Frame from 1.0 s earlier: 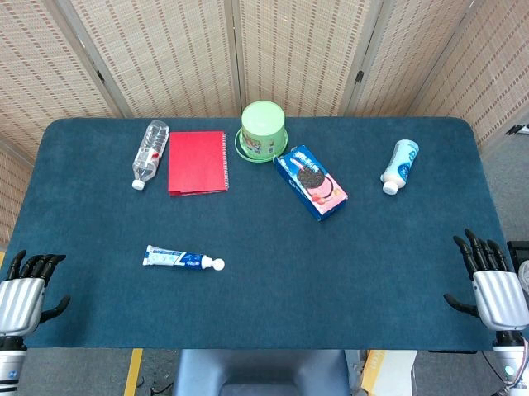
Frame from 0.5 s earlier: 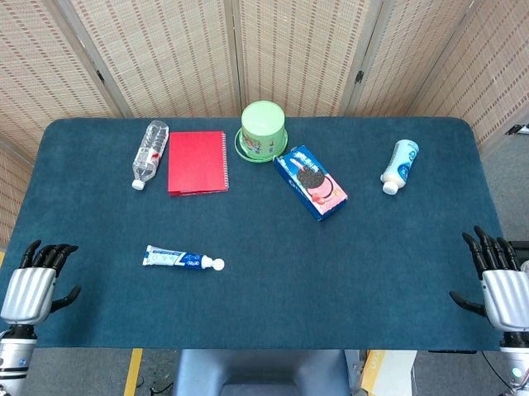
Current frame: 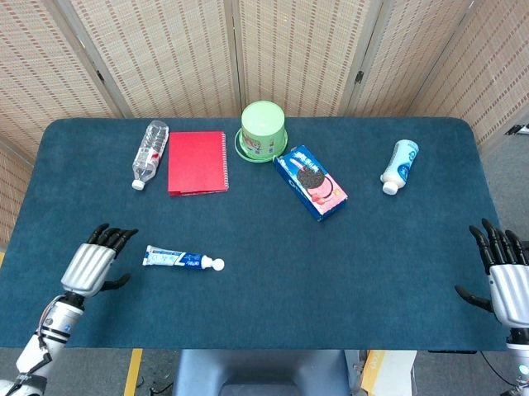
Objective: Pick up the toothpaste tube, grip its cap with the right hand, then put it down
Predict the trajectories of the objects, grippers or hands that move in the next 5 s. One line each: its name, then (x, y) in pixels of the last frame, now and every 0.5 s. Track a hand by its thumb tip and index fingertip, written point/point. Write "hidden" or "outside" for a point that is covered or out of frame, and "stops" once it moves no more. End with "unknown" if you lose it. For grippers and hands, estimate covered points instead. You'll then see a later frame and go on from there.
blue and white toothpaste tube: (182, 259) (182, 259) (182, 259) (182, 256) (193, 250) (223, 249) (243, 252) (248, 259) (241, 261) (235, 254) (239, 251)
left robot hand: (129, 276)/(137, 231) (174, 272)/(184, 240) (177, 270)/(184, 248) (178, 265)/(182, 247) (187, 259)/(190, 242) (215, 258)/(220, 239) (234, 261)/(239, 243) (240, 267)/(245, 248) (238, 269)/(243, 251) (232, 262)/(237, 244) (235, 259)/(239, 241)
right robot hand: (456, 287)/(471, 227) (459, 286)/(473, 226) (462, 287)/(478, 228) (460, 288)/(475, 228) (432, 282)/(440, 221) (363, 271)/(356, 215) (318, 264)/(300, 209) (302, 261)/(275, 206) (289, 256)/(268, 203) (290, 260)/(271, 204) (279, 279)/(260, 213)

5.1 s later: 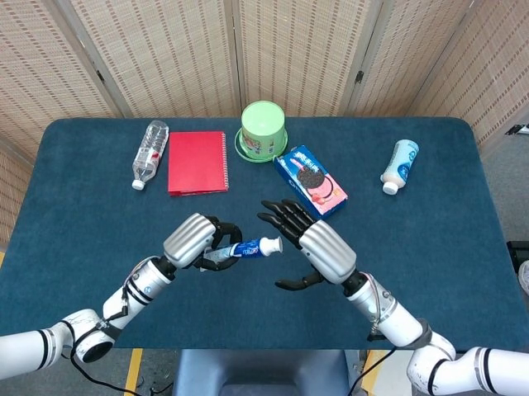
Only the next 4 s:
blue and white toothpaste tube: (241, 251) (243, 251) (242, 251) (241, 249) (240, 248) (235, 249) (222, 253) (214, 258) (215, 262)
left robot hand: (236, 259)/(240, 241) (239, 260)/(243, 241) (241, 259)/(245, 241) (241, 257)/(244, 239) (241, 256)/(244, 238) (234, 257)/(238, 239) (218, 260)/(224, 243) (201, 257)/(212, 232) (149, 246)/(155, 216)
right robot hand: (276, 284)/(258, 215) (262, 278)/(243, 211) (252, 275)/(234, 209) (249, 275)/(232, 208) (247, 275)/(230, 210) (261, 270)/(246, 204) (294, 259)/(282, 190) (324, 253)/(319, 187) (374, 263)/(374, 201)

